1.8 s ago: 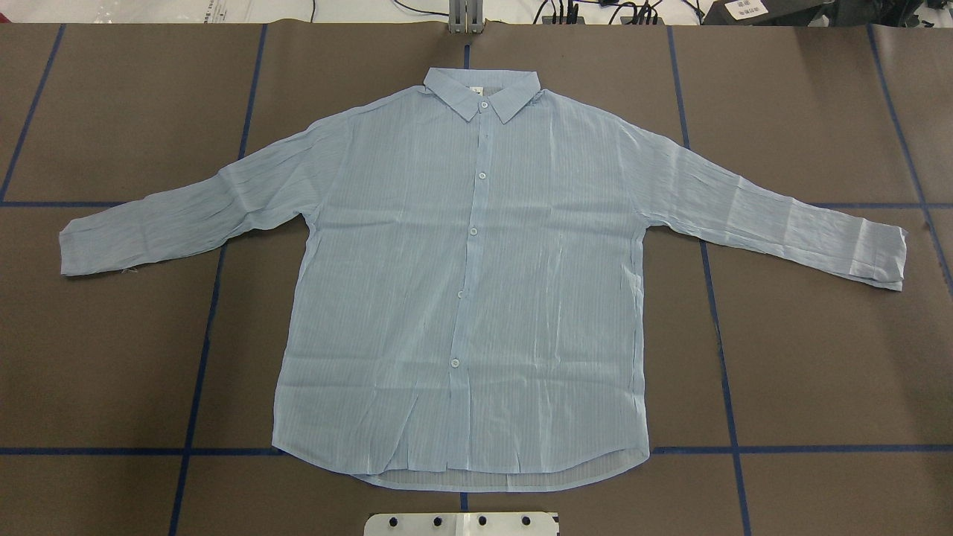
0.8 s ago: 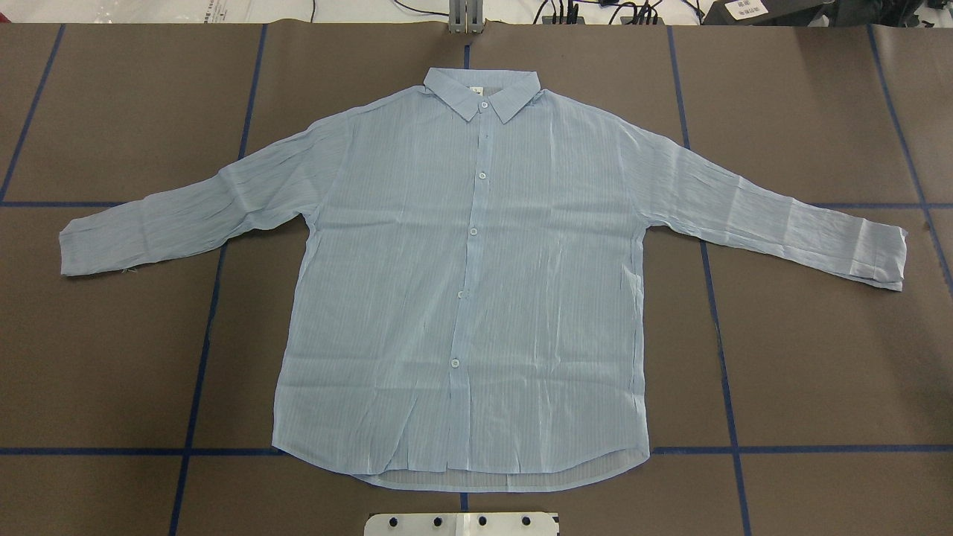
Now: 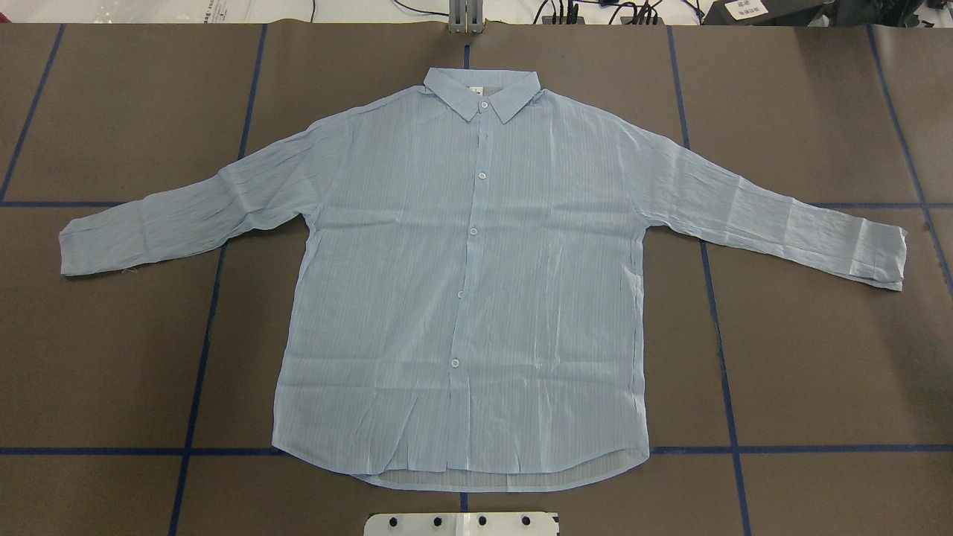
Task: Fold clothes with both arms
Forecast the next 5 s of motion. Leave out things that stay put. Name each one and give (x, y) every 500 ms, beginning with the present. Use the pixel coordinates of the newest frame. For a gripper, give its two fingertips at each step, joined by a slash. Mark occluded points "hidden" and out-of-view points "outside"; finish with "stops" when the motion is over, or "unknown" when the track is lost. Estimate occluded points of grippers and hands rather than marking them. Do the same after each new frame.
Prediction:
light blue button-up shirt: (472, 275) (472, 275) (472, 275) (472, 275) (472, 275) (472, 275) (472, 275) (467, 274) (453, 276) (445, 277) (438, 279)
robot's right gripper: outside (939, 194)/outside (901, 221)/(943, 220) (884, 235)/(921, 233) (879, 242)/(910, 239) (880, 240)/(896, 238) (881, 221)/(881, 221) (834, 152)/(835, 152) (658, 119)/(659, 119) (508, 118)/(509, 118) (427, 164)/(428, 164)

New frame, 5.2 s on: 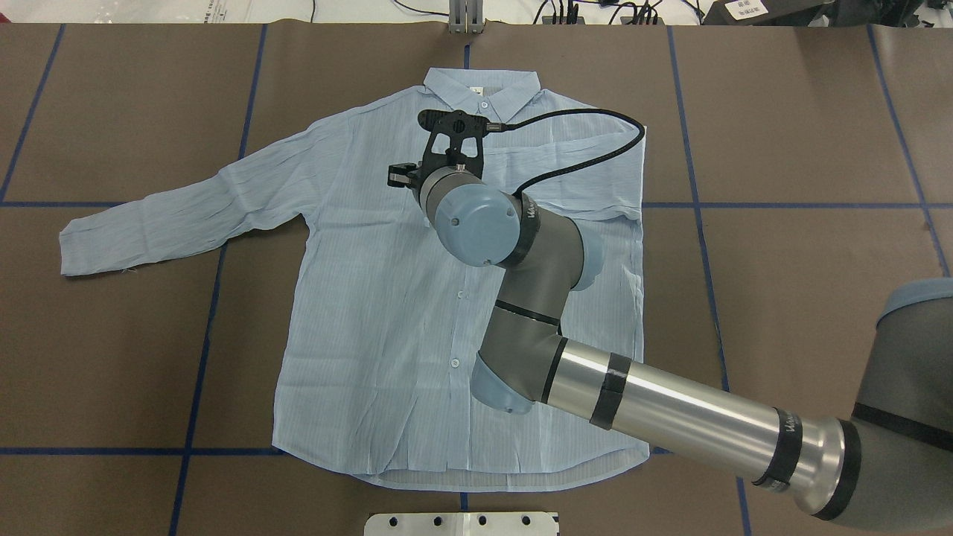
robot's left gripper: outside outside outside outside outside/(28, 199) (56, 236)/(87, 236) (69, 254)/(99, 254) (59, 268)/(90, 269) (61, 273)/(91, 273) (67, 272)/(86, 273) (70, 274)/(71, 274)
robot's right gripper: (411, 175)/(413, 175) (360, 171)/(402, 179) (407, 128)/(461, 142) (586, 83)/(643, 88) (790, 74)/(849, 69) (879, 91)/(938, 85) (887, 95)/(946, 88) (890, 99)/(949, 92) stops

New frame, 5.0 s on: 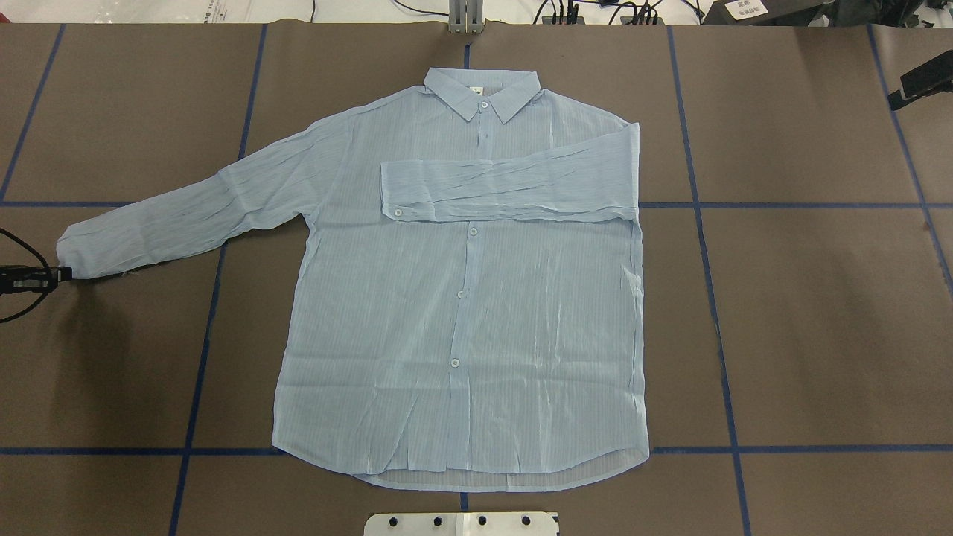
light blue button-up shirt: (435, 280) (442, 280) (453, 280) (463, 283) stops
robot's left gripper: (70, 273)/(70, 273) (97, 208)/(97, 208) (237, 117)/(238, 117) (400, 110)/(400, 110) (485, 153)/(485, 153) (512, 211)/(513, 211) (545, 237)/(546, 237) (537, 249)/(586, 251) (457, 228)/(509, 237) (341, 237)/(394, 253) (256, 316)/(311, 328)
robot's right gripper: (893, 104)/(952, 97) (893, 104)/(952, 97) (893, 104)/(952, 97) (893, 105)/(952, 99) (896, 108)/outside (897, 109)/outside (896, 110)/outside (892, 111)/(951, 106) (825, 139)/(887, 138) (709, 237)/(772, 245) (675, 338)/(735, 349)

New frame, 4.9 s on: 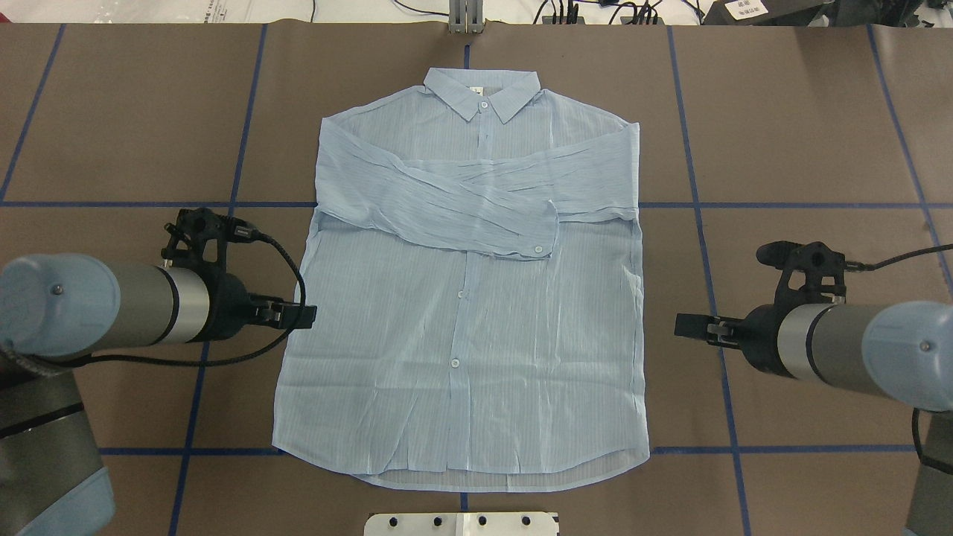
robot's left gripper: (262, 298)/(317, 310) (265, 389)/(319, 396) (271, 415)/(303, 419) (274, 424)/(299, 427) (278, 429)/(298, 431) (279, 432)/(296, 434) (278, 433)/(294, 435) (279, 433)/(292, 435) (288, 434)/(288, 434) (298, 432)/(298, 432) (299, 424)/(299, 424)
robot's right gripper: (679, 324)/(740, 335) (669, 366)/(729, 376) (669, 368)/(729, 378) (669, 369)/(729, 378) (668, 371)/(728, 380) (667, 372)/(728, 381) (667, 374)/(727, 383) (665, 376)/(726, 385) (668, 384)/(728, 391) (659, 409)/(715, 418) (655, 425)/(697, 434)

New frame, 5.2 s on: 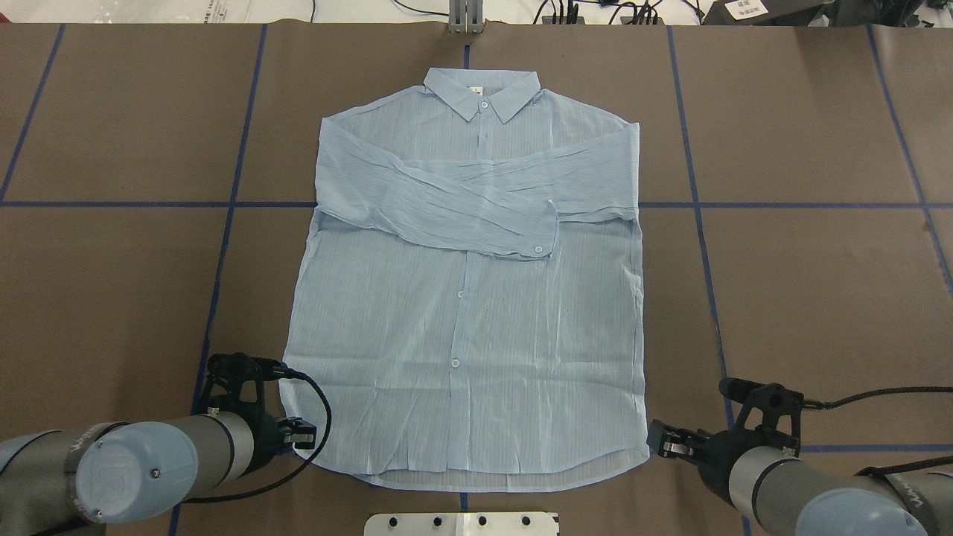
light blue button-up shirt: (468, 287) (468, 287) (468, 287) (468, 287) (468, 287) (475, 293) (486, 331) (478, 365) (475, 322) (474, 273) (476, 268)
robot's left gripper: (300, 422)/(300, 422) (300, 418)/(300, 418) (300, 417)/(300, 417) (299, 417)/(300, 417) (301, 418)/(302, 418) (308, 422)/(308, 422) (281, 468)/(281, 468) (242, 490)/(242, 490) (297, 359)/(298, 359) (279, 227)/(280, 227) (316, 177)/(316, 177)
robot's right gripper: (647, 430)/(687, 438) (624, 437)/(658, 444) (629, 444)/(657, 449) (631, 448)/(650, 452) (636, 453)/(640, 454) (651, 452)/(651, 452) (716, 490)/(716, 490) (722, 467)/(722, 467) (659, 350)/(659, 350) (655, 236)/(655, 236) (630, 175)/(630, 175)

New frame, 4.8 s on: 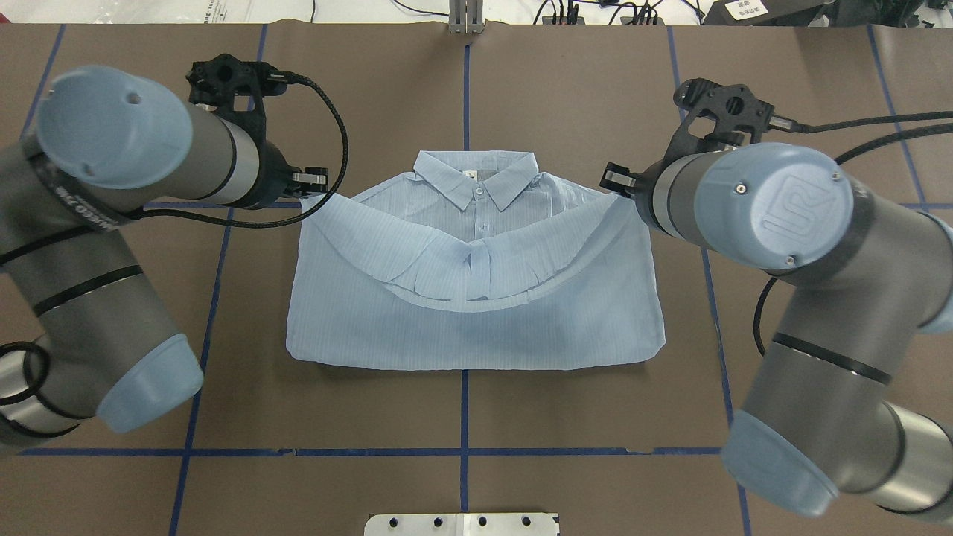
light blue button-up shirt: (475, 270) (476, 265) (476, 264) (476, 264) (476, 264) (476, 264) (476, 264) (476, 264) (429, 249) (390, 226) (359, 205)
robot's left gripper: (302, 191)/(302, 191) (318, 171)/(318, 171) (314, 174)/(314, 174) (313, 178)/(315, 178) (301, 216)/(344, 219) (288, 315)/(339, 322) (303, 335)/(340, 340) (321, 328)/(321, 328) (247, 238)/(247, 238) (226, 138)/(227, 138) (247, 67)/(248, 68)
robot's right gripper: (638, 194)/(638, 194) (636, 170)/(636, 170) (634, 186)/(634, 186) (623, 187)/(637, 191) (609, 181)/(660, 196) (612, 182)/(665, 197) (610, 183)/(663, 198) (610, 184)/(663, 199) (608, 187)/(661, 202) (600, 191)/(653, 206) (594, 195)/(647, 210)

